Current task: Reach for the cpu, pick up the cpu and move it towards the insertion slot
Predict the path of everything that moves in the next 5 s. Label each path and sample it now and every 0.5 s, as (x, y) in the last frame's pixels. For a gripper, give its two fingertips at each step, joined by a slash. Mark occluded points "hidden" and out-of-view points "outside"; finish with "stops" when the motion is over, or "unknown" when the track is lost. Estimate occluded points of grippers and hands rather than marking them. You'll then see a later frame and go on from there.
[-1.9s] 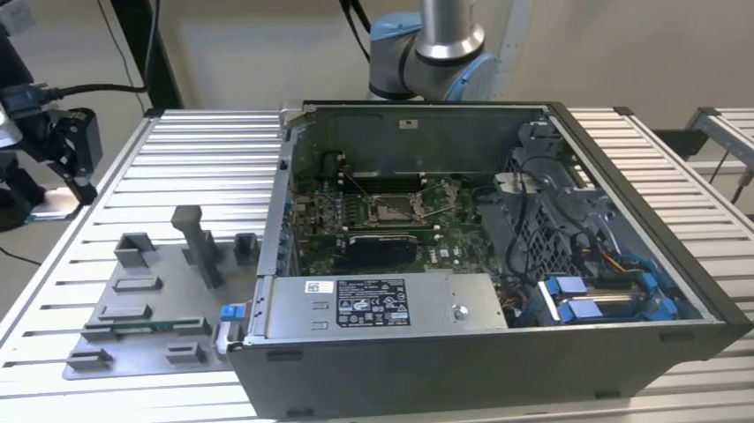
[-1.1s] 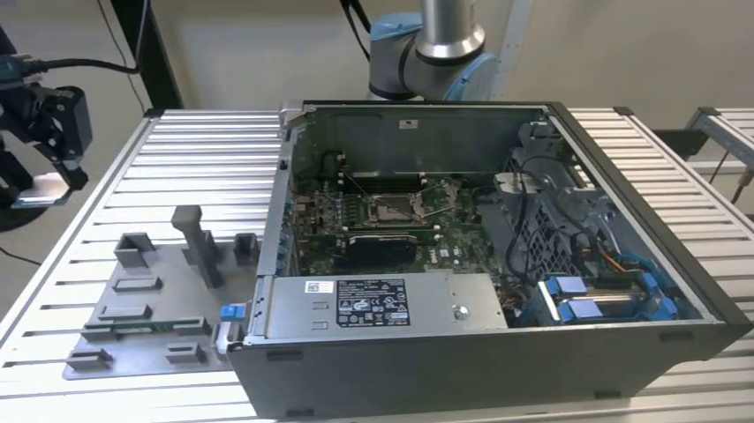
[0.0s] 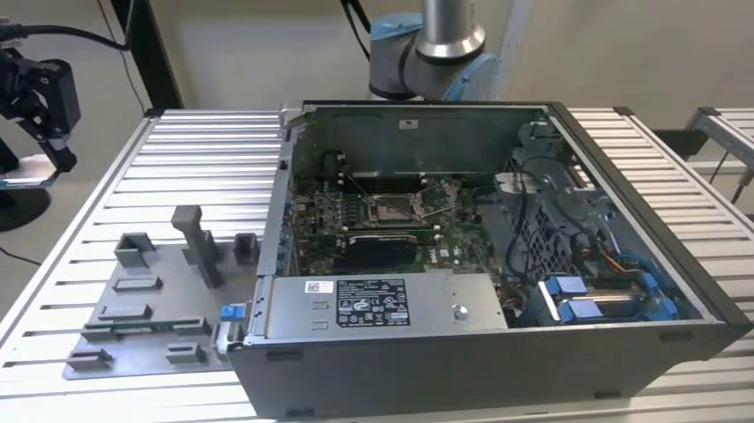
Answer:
silver square CPU chip: (29, 172) (27, 167) (27, 164) (32, 164) (37, 163) (42, 163) (47, 163) (52, 162) (57, 162) (60, 162) (63, 162)
gripper: (51, 167)/(51, 167) (46, 161)/(46, 161) (46, 160)/(46, 160) (50, 160)/(50, 160) (59, 159)/(59, 159) (65, 159)/(65, 159) (69, 158)/(69, 158) (72, 158)/(72, 158) (76, 158)/(76, 158) (78, 158)/(78, 158) (82, 158)/(82, 158)

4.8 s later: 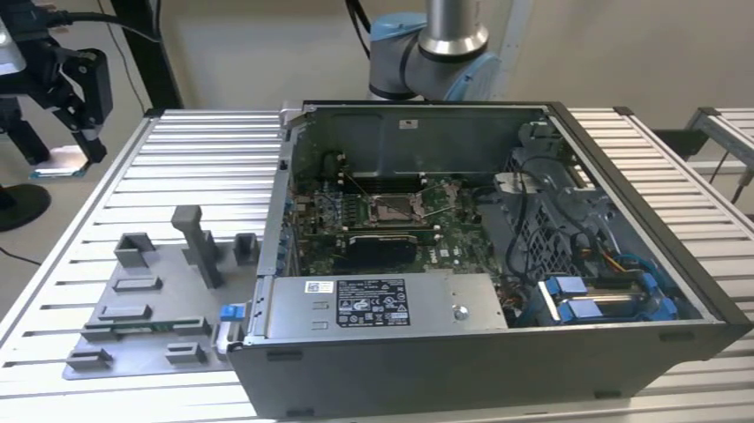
silver square CPU chip: (61, 162) (66, 161) (71, 161) (76, 160) (80, 160) (84, 159) (87, 159) (91, 159) (95, 158) (99, 158) (102, 157)
gripper: (81, 158)/(81, 158) (85, 157)/(85, 157) (90, 157)/(90, 157) (95, 156)/(95, 156) (99, 156)/(99, 156) (103, 155)/(103, 155) (106, 155)/(106, 155) (109, 154)/(109, 154) (113, 154)/(113, 154) (117, 154)/(117, 154) (121, 153)/(121, 153)

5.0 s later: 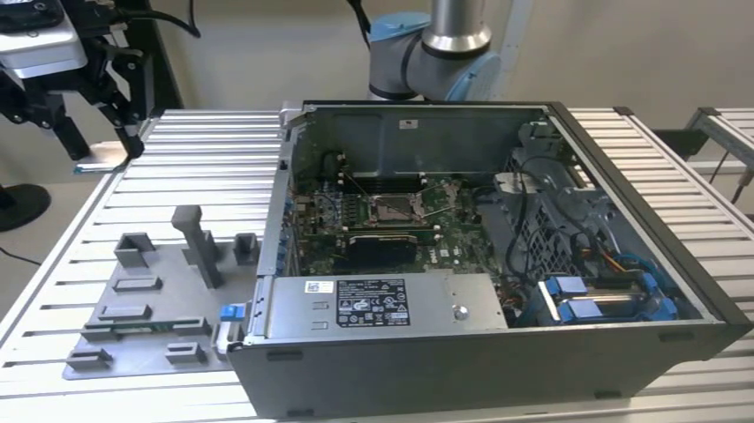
silver square CPU chip: (102, 157) (108, 157) (114, 156) (120, 155) (126, 155) (131, 154) (135, 153) (138, 153) (144, 153) (148, 152) (152, 152)
gripper: (121, 153)/(121, 153) (125, 153)/(125, 153) (130, 153)/(130, 153) (136, 152)/(136, 152) (142, 151)/(142, 151) (147, 151)/(147, 151) (151, 151)/(151, 151) (155, 150)/(155, 150) (159, 150)/(159, 150) (164, 149)/(164, 149) (168, 149)/(168, 149)

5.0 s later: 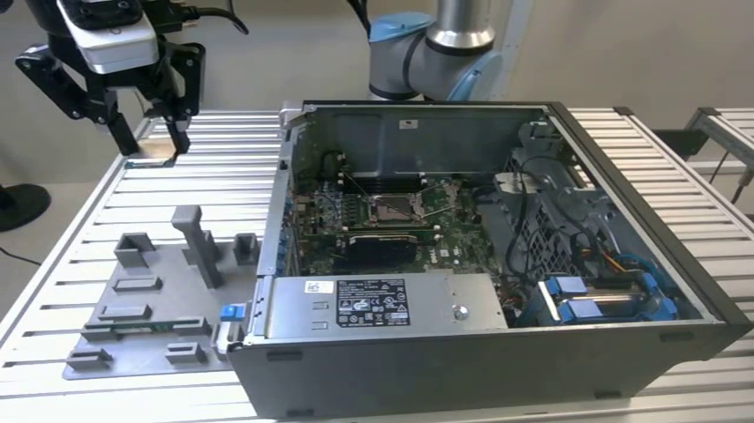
silver square CPU chip: (152, 152) (156, 151) (161, 151) (165, 150) (170, 150) (175, 149) (181, 148) (191, 147) (203, 146) (216, 145) (227, 144)
gripper: (168, 149)/(168, 149) (172, 148)/(172, 148) (176, 148)/(176, 148) (180, 148)/(180, 148) (185, 147)/(185, 147) (189, 147)/(189, 147) (195, 146)/(195, 146) (206, 144)/(206, 144) (216, 143)/(216, 143) (227, 142)/(227, 142) (238, 141)/(238, 141)

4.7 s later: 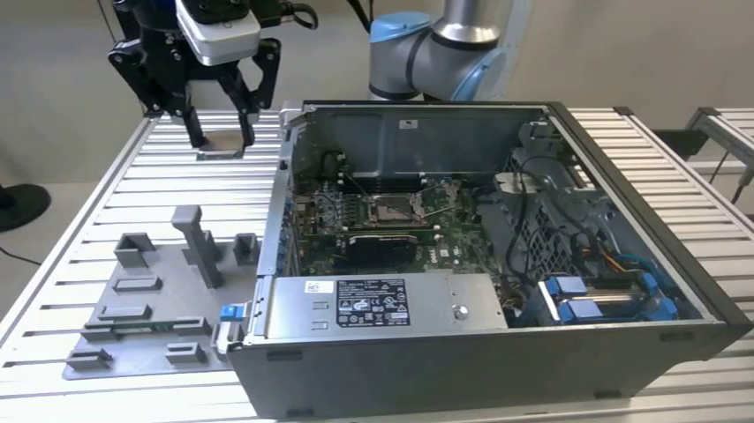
silver square CPU chip: (222, 145) (231, 144) (241, 143) (251, 142) (264, 141) (270, 140) (278, 139) (290, 137) (303, 136) (319, 134) (337, 132)
gripper: (232, 142)/(232, 142) (243, 141)/(243, 141) (253, 140)/(253, 140) (263, 140)/(263, 140) (272, 139)/(272, 139) (280, 138)/(280, 138) (288, 137)/(288, 137) (297, 137)/(297, 137) (312, 135)/(312, 135) (327, 134)/(327, 134) (340, 132)/(340, 132)

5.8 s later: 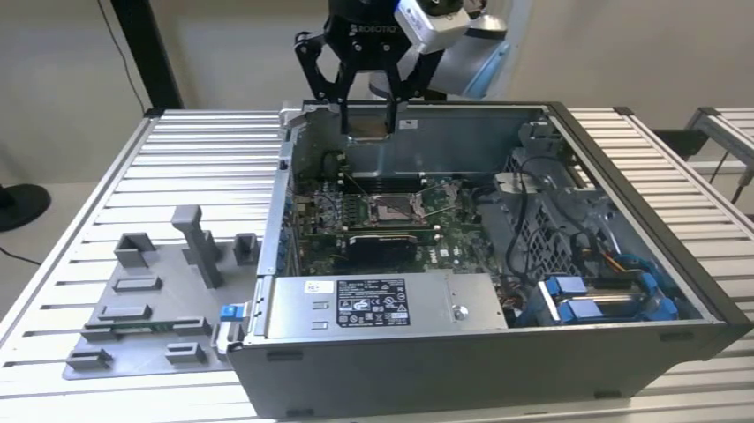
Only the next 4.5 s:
silver square CPU chip: (368, 128) (386, 127) (404, 126) (418, 124) (417, 123) (415, 122) (414, 119) (411, 116) (409, 112) (407, 106)
gripper: (367, 130)/(367, 130) (388, 128)/(388, 128) (407, 127)/(407, 127) (421, 126)/(421, 126) (422, 126)/(422, 126) (421, 123)/(421, 123) (419, 121)/(419, 121) (416, 117)/(416, 117) (414, 113)/(414, 113) (411, 107)/(411, 107)

